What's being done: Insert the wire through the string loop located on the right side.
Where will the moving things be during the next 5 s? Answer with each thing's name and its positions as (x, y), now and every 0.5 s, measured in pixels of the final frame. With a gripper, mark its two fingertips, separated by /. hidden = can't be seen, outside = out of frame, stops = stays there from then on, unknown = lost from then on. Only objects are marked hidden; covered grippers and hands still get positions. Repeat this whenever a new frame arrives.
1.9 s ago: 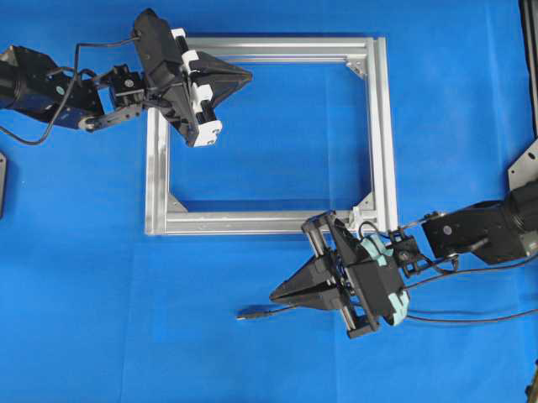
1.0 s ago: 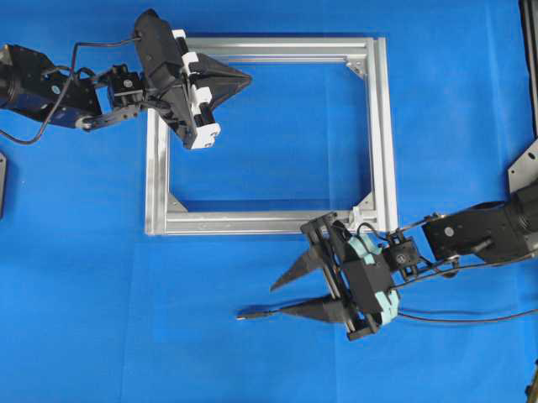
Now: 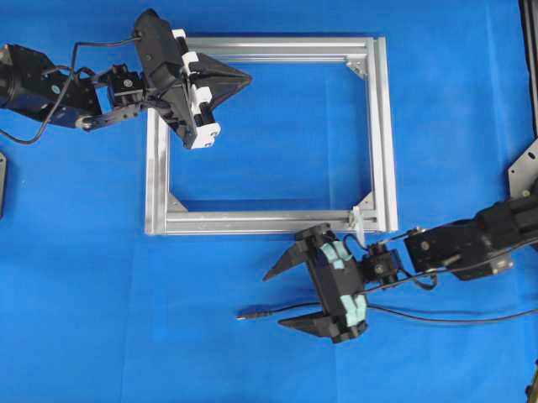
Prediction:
black wire with plug: (388, 311) (387, 309) (385, 299) (385, 299) (385, 297) (385, 297) (385, 297) (395, 290) (408, 282) (425, 270) (450, 252)
robot's right gripper: (279, 331)/(263, 277) (274, 325)/(263, 285) (268, 307)/(267, 304) (268, 306)/(268, 304) (270, 306)/(270, 304) (270, 306)/(270, 304) (270, 306)/(270, 304) (270, 306)/(270, 304) (281, 304)/(280, 302) (355, 280)/(354, 278) (422, 256)/(421, 254)

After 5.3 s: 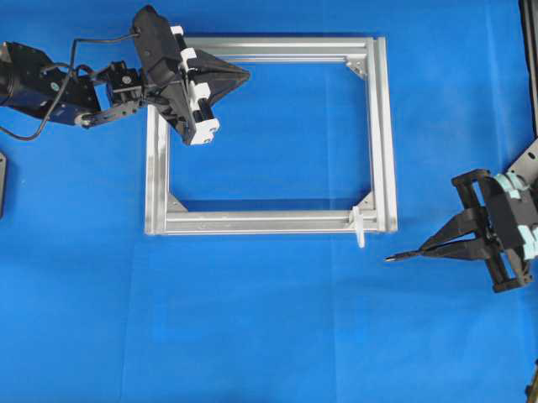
black wire with plug: (462, 243) (456, 214) (456, 214) (456, 214) (456, 214) (456, 214) (453, 216) (442, 221) (435, 224) stops
robot's left gripper: (246, 74)/(247, 78) (246, 74)/(247, 78) (246, 74)/(248, 77) (246, 74)/(247, 78) (246, 74)/(247, 78) (247, 74)/(248, 77) (247, 74)/(248, 77) (247, 74)/(248, 77) (246, 74)/(247, 77) (257, 130)/(257, 134) (258, 208)/(258, 212)
robot's right gripper: (425, 253)/(425, 251) (412, 222)/(411, 220) (412, 222)/(411, 220) (412, 222)/(411, 220) (412, 222)/(411, 220) (412, 222)/(411, 220) (407, 222)/(406, 220) (378, 226)/(378, 224) (362, 229)/(362, 227) stops

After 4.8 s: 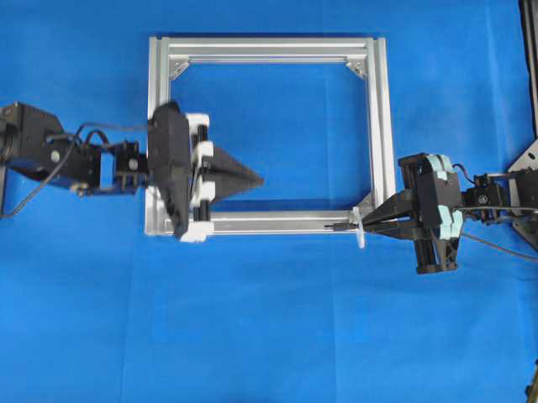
robot's left gripper: (260, 186)/(260, 190) (262, 214)/(262, 218) (317, 225)/(317, 229) (348, 232)/(348, 238) (350, 208)/(350, 264) (341, 212)/(341, 264) (340, 211)/(341, 262) (343, 215)/(343, 258) (344, 234)/(344, 242) stops
robot's right gripper: (362, 229)/(362, 227) (362, 229)/(362, 227) (362, 229)/(362, 227) (362, 231)/(362, 229) (363, 233)/(363, 231) (363, 234)/(363, 232) (363, 233)/(363, 231) (363, 233)/(362, 231) (363, 234)/(363, 233) (363, 235)/(363, 233) (367, 255)/(362, 212)

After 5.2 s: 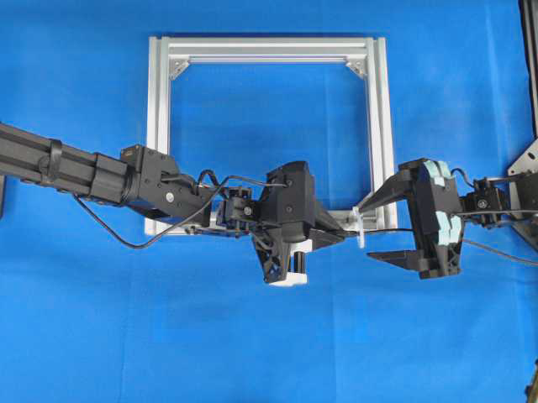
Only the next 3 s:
black wire with plug: (433, 234) (422, 234) (377, 233) (339, 230) (322, 226) (325, 225) (330, 223)
robot's left gripper: (344, 234)/(344, 242) (318, 231)/(317, 239) (218, 211)/(217, 219) (135, 200)/(134, 208) (120, 199)/(119, 207) (121, 183)/(116, 228) (121, 181)/(117, 226)

